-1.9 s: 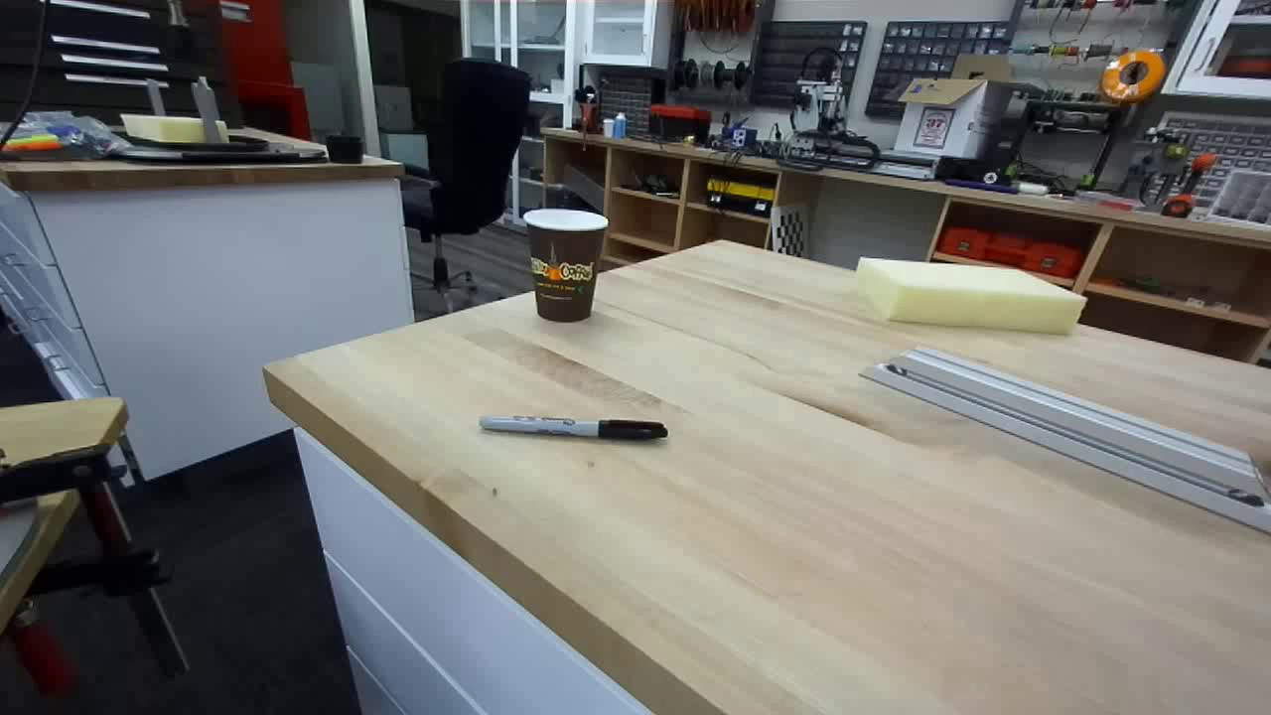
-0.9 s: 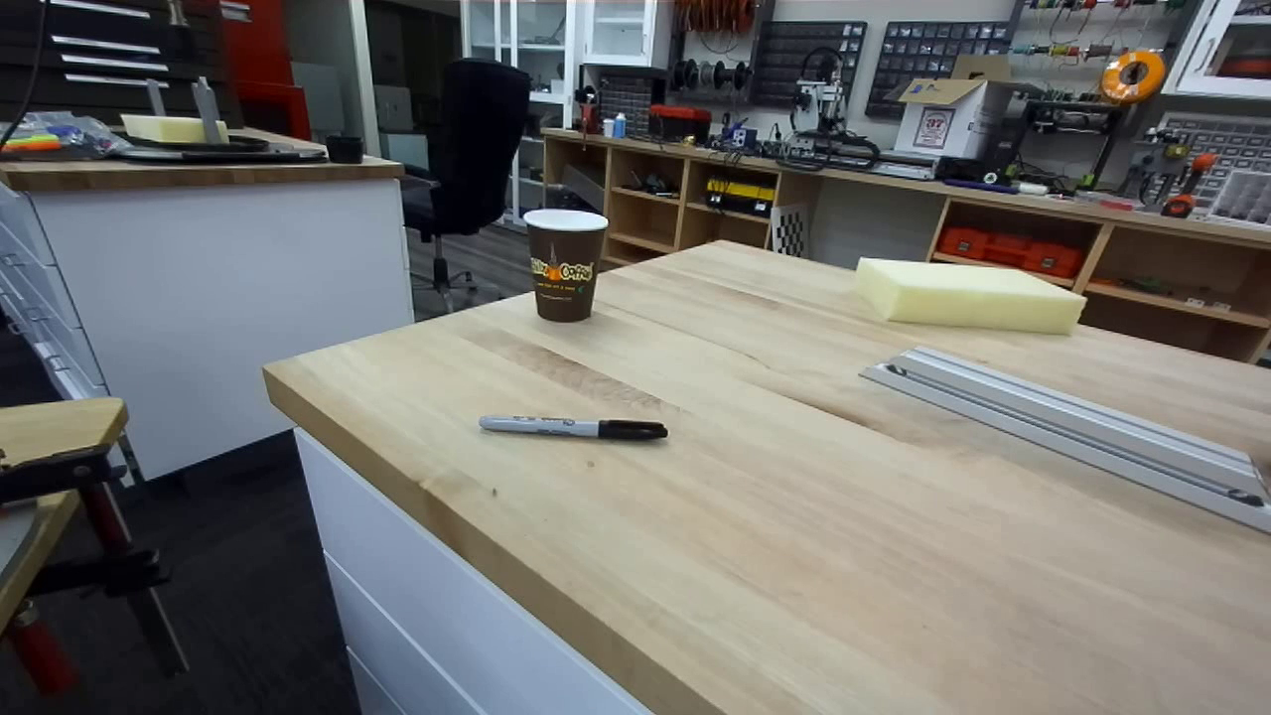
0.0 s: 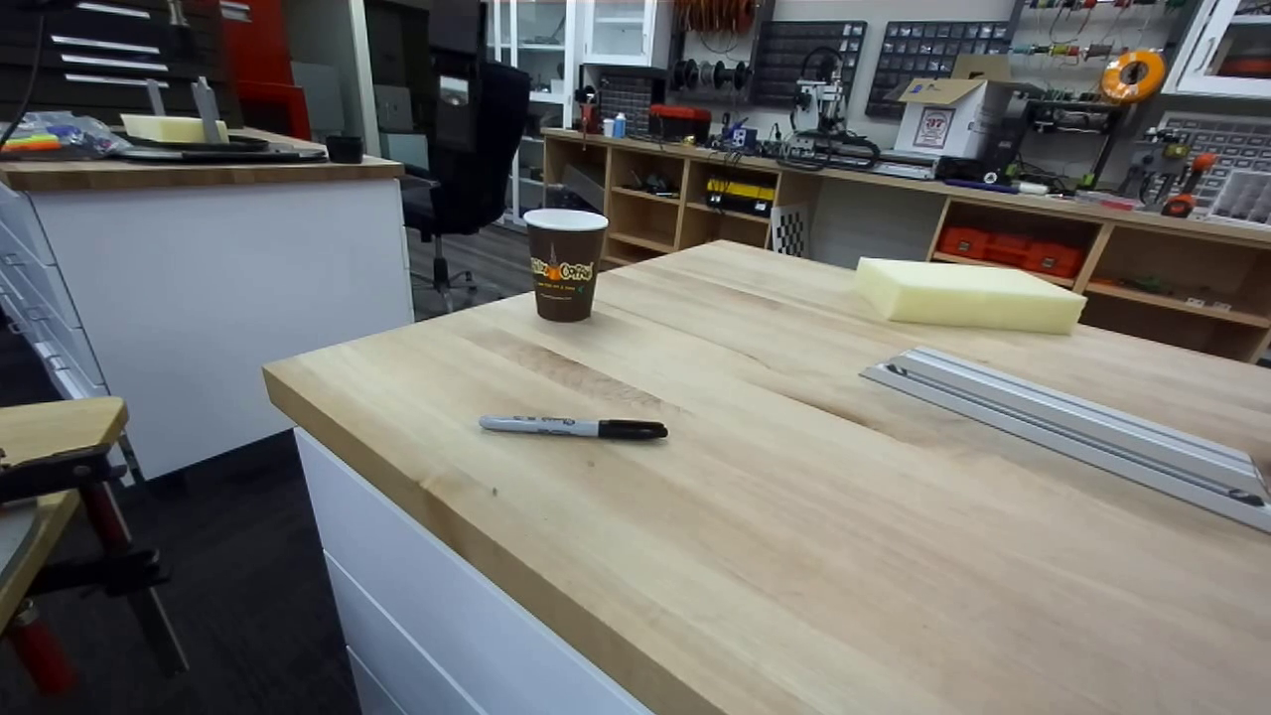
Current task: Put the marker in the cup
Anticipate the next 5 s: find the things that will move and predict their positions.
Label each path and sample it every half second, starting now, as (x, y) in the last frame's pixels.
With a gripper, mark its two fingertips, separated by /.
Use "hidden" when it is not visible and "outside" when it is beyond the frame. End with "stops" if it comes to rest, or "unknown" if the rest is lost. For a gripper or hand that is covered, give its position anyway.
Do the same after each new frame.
gray marker with black cap: (574, 427) (574, 427) (574, 427) (574, 427) (574, 427) (574, 427) (574, 427) (557, 418) (522, 399) (499, 331) (489, 228)
gripper: (459, 142)/(463, 147) (422, 282)/(450, 260) (434, 349)/(467, 307) (476, 376)/(496, 326) (573, 403)/(568, 348) (657, 442)/(636, 379) (625, 479)/(615, 420) (630, 457)/(625, 432) (599, 442)/(597, 432) (558, 348)/(556, 341) (550, 223)/(544, 220)

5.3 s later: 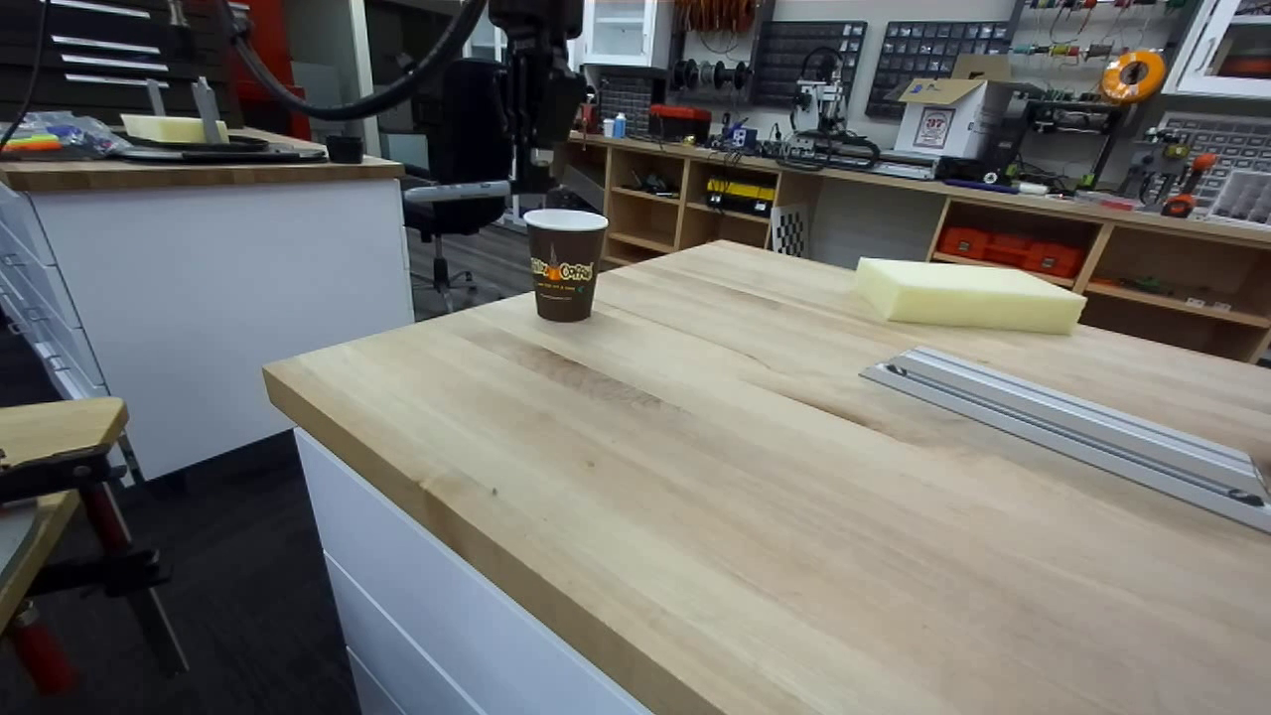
gray marker with black cap: (483, 191) (471, 168) (489, 188) (524, 201) (549, 191) (558, 191) (564, 197) (577, 201) (588, 201) (600, 195) (612, 189)
gripper: (538, 192)/(531, 191) (526, 168)/(520, 167) (531, 178)/(523, 177) (568, 200)/(560, 198) (595, 183)/(587, 182) (598, 192)/(590, 191) (605, 193)/(597, 192) (620, 198)/(612, 197) (633, 195)/(625, 194) (647, 184)/(639, 183) (653, 185)/(645, 183)

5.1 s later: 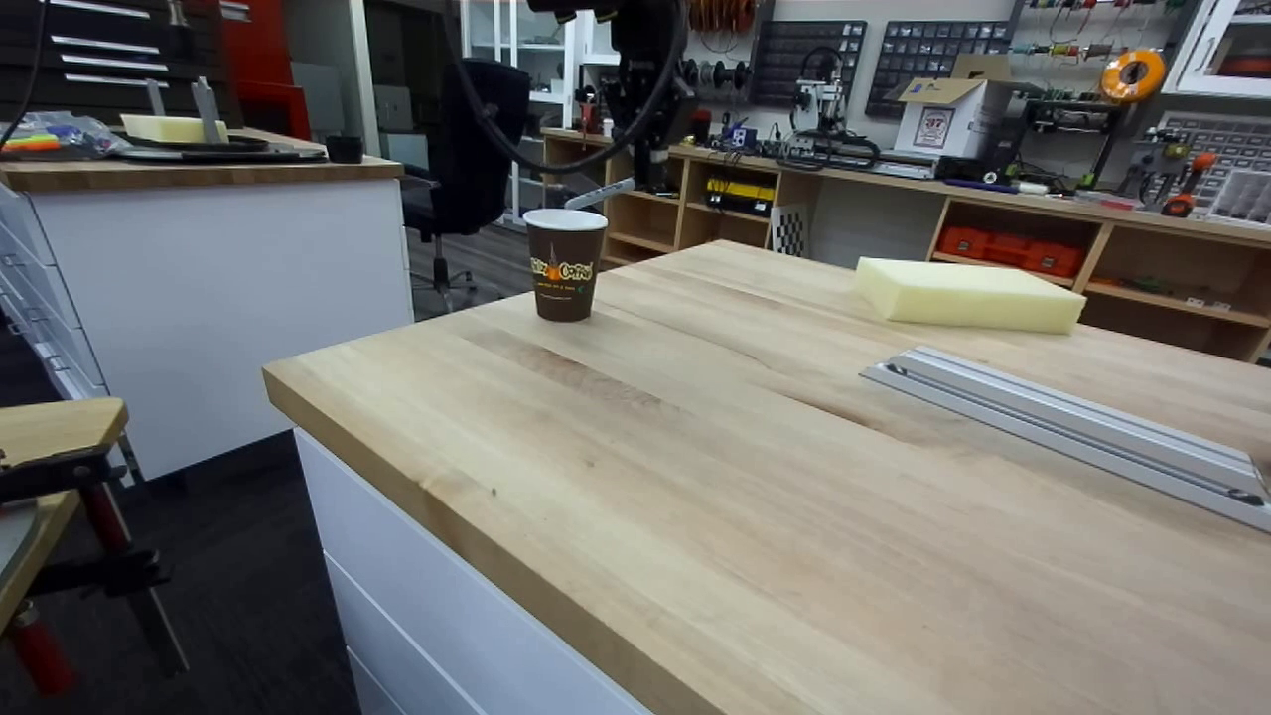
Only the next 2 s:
gray marker with black cap: (614, 189) (610, 180) (592, 183) (578, 191) (573, 231)
gripper: (653, 184)/(646, 181) (652, 167)/(644, 165) (630, 173)/(622, 171) (616, 177)/(608, 175) (619, 177)/(602, 174)

